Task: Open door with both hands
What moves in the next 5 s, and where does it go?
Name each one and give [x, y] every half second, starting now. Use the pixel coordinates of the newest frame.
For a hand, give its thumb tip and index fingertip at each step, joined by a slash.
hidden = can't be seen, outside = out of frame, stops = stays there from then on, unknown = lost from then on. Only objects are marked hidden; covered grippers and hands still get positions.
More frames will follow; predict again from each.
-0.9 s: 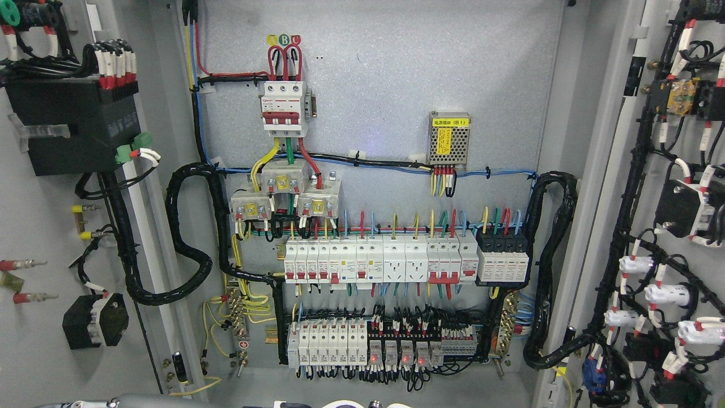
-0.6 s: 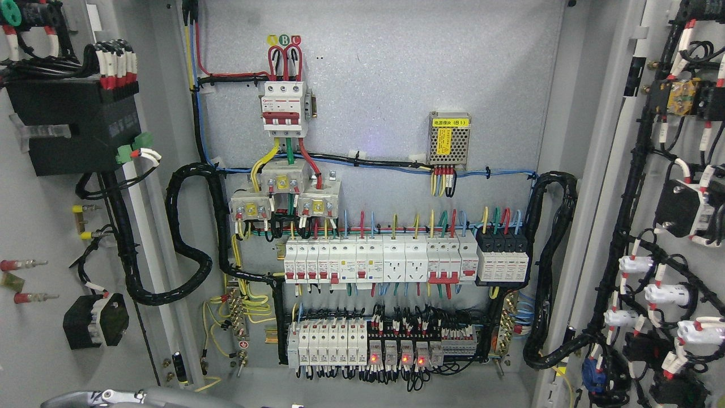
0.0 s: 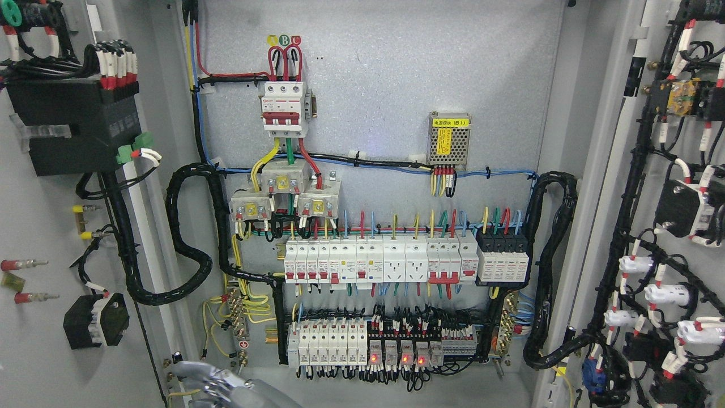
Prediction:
left robot hand: [188, 402]/[169, 368] [314, 392]/[309, 376] outside outside outside outside outside outside outside outside outside

